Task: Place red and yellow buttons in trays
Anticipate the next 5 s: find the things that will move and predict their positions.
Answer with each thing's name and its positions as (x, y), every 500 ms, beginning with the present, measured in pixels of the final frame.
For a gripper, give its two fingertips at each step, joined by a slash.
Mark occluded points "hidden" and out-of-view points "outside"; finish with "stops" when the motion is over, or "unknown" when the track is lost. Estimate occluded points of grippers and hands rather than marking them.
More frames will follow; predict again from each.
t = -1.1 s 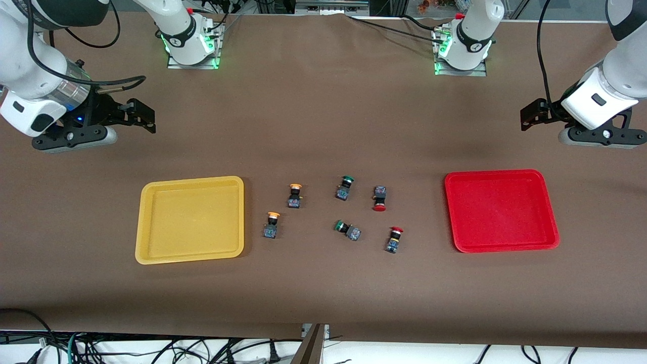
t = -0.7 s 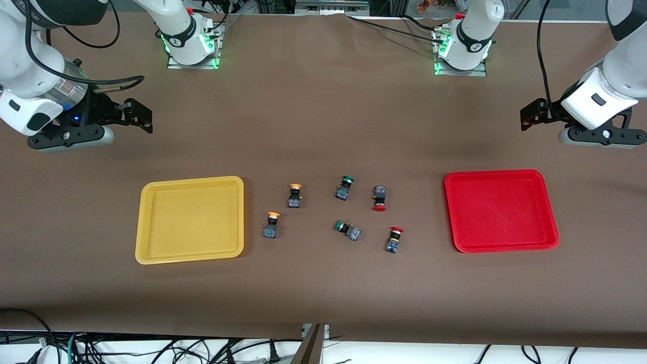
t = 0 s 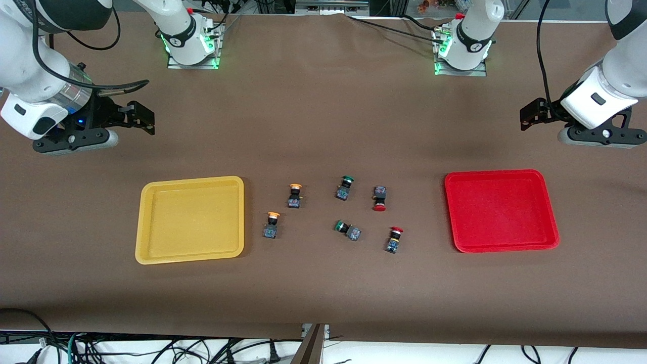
yellow push button: (271, 224) (271, 224) (271, 224) (271, 224) (271, 224) (271, 224) (271, 224) (256, 221) (224, 222) (209, 232) hidden
robot's left gripper: (523, 127)/(563, 129) (523, 127)/(563, 130) (521, 142)/(561, 145) (514, 154)/(554, 158) (488, 169)/(526, 175) (420, 230)/(450, 238) (378, 244)/(406, 251) (380, 242)/(405, 250) (388, 243)/(397, 247) (438, 229)/(449, 233) (485, 210)/(495, 214)
robot's right gripper: (113, 139)/(152, 132) (114, 136)/(153, 130) (114, 136)/(153, 130) (126, 141)/(163, 134) (212, 191)/(243, 187) (251, 212)/(279, 213) (263, 230)/(287, 231) (257, 229)/(269, 229) (214, 228)/(227, 227) (198, 232)/(220, 228) (253, 202)/(281, 204)

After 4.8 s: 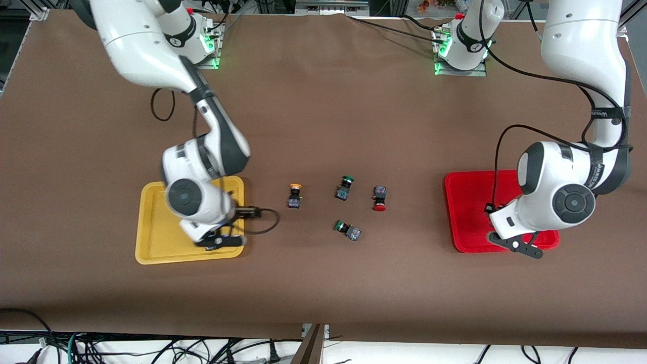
yellow push button: (294, 196) (294, 196) (294, 196) (279, 203) (227, 209) (219, 210) stops
red push button: (379, 198) (379, 198) (379, 198) (379, 198) hidden hidden hidden hidden hidden (506, 214) (506, 214)
robot's left gripper: (490, 218)/(501, 222) (469, 210)/(481, 214) (453, 207)/(481, 218) (385, 193)/(412, 203) (366, 194)/(392, 200) (370, 198)/(384, 201) (407, 198)/(420, 201) (508, 205)/(522, 210) (498, 215)/(510, 220) (504, 217)/(528, 226) (520, 182)/(557, 195)
robot's right gripper: (224, 217)/(252, 216) (277, 190)/(304, 194) (287, 193)/(307, 195) (281, 198)/(292, 199) (219, 211)/(232, 209) (207, 209)/(231, 207) (189, 196)/(222, 191) (137, 147)/(175, 143) (129, 146)/(166, 144) stops

